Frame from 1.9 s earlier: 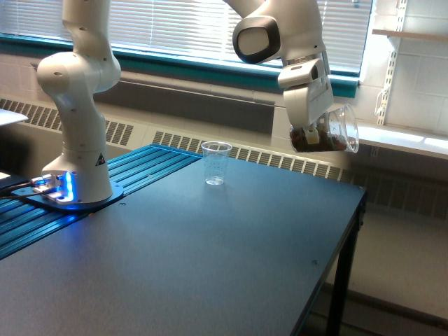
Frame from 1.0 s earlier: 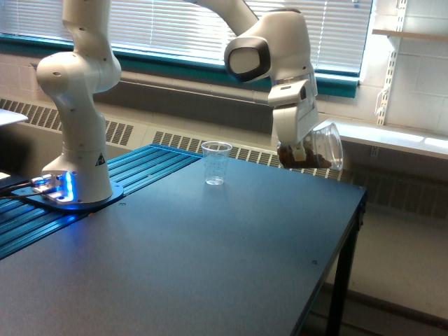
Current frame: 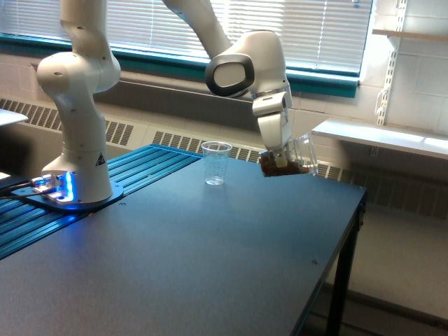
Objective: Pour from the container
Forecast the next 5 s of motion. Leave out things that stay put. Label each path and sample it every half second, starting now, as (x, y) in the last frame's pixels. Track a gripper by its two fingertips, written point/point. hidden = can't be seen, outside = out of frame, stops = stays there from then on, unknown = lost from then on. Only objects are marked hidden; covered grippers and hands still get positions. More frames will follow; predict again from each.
clear plastic cup: (289, 158) (285, 158) (278, 158) (265, 157) (248, 156) (232, 156) (239, 146) (242, 140) (236, 140) (231, 138) (227, 133)
brown nuts: (281, 167) (277, 168) (271, 167) (258, 165) (241, 165) (224, 165) (231, 155) (234, 149) (228, 149) (224, 147) (220, 142)
gripper: (284, 164)/(284, 163) (281, 164)/(281, 163) (274, 164)/(274, 163) (262, 161)/(262, 161) (244, 162)/(244, 161) (225, 162)/(225, 162) (235, 153)/(235, 153) (239, 146)/(238, 146) (230, 148)/(229, 147) (228, 144)/(228, 144) (224, 139)/(224, 139)

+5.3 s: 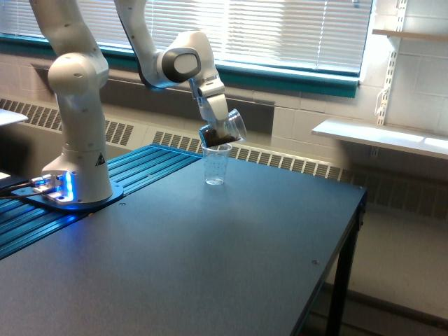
clear plastic cup: (223, 129) (221, 121) (217, 114) (212, 112) (207, 112) (206, 114) (208, 114) (208, 115) (205, 116) (209, 116) (213, 116)
brown nuts: (216, 139) (213, 130) (210, 123) (204, 121) (200, 121) (199, 122) (201, 122) (201, 122) (198, 122) (202, 122) (206, 122)
gripper: (220, 136)/(220, 135) (218, 126)/(217, 126) (214, 119)/(213, 119) (209, 117)/(208, 117) (204, 117)/(204, 117) (203, 118)/(202, 118) (205, 119)/(204, 118) (206, 119)/(206, 119) (202, 119)/(202, 118) (205, 120)/(206, 119) (210, 119)/(211, 119)

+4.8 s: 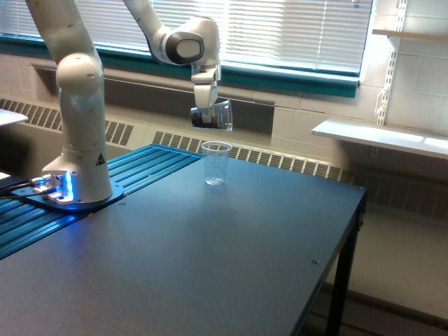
clear plastic cup: (213, 116) (213, 116) (212, 115) (215, 113) (214, 113) (210, 112) (205, 112) (204, 113) (205, 113) stops
gripper: (209, 120)/(210, 119) (210, 119)/(211, 119) (208, 118)/(208, 117) (211, 116)/(211, 116) (211, 115)/(211, 114) (206, 115)/(207, 115) (201, 114)/(202, 114) (200, 116)/(201, 115) (201, 116)/(202, 115) (202, 115)/(203, 115) (203, 113)/(205, 112)

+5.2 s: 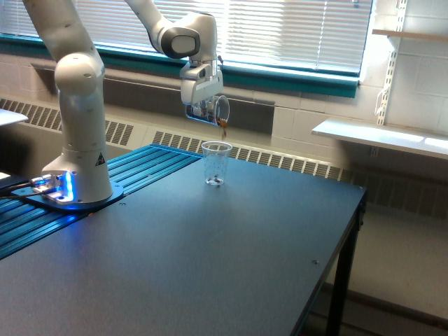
brown nuts: (206, 116) (207, 116) (208, 115) (209, 115) (211, 114) (210, 115) (211, 117) (211, 118) (213, 120) (215, 129) (216, 147)

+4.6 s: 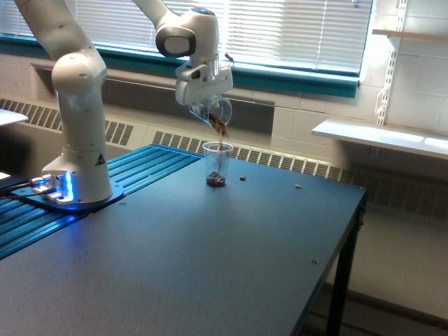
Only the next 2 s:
brown nuts: (216, 131) (216, 152) (216, 172) stops

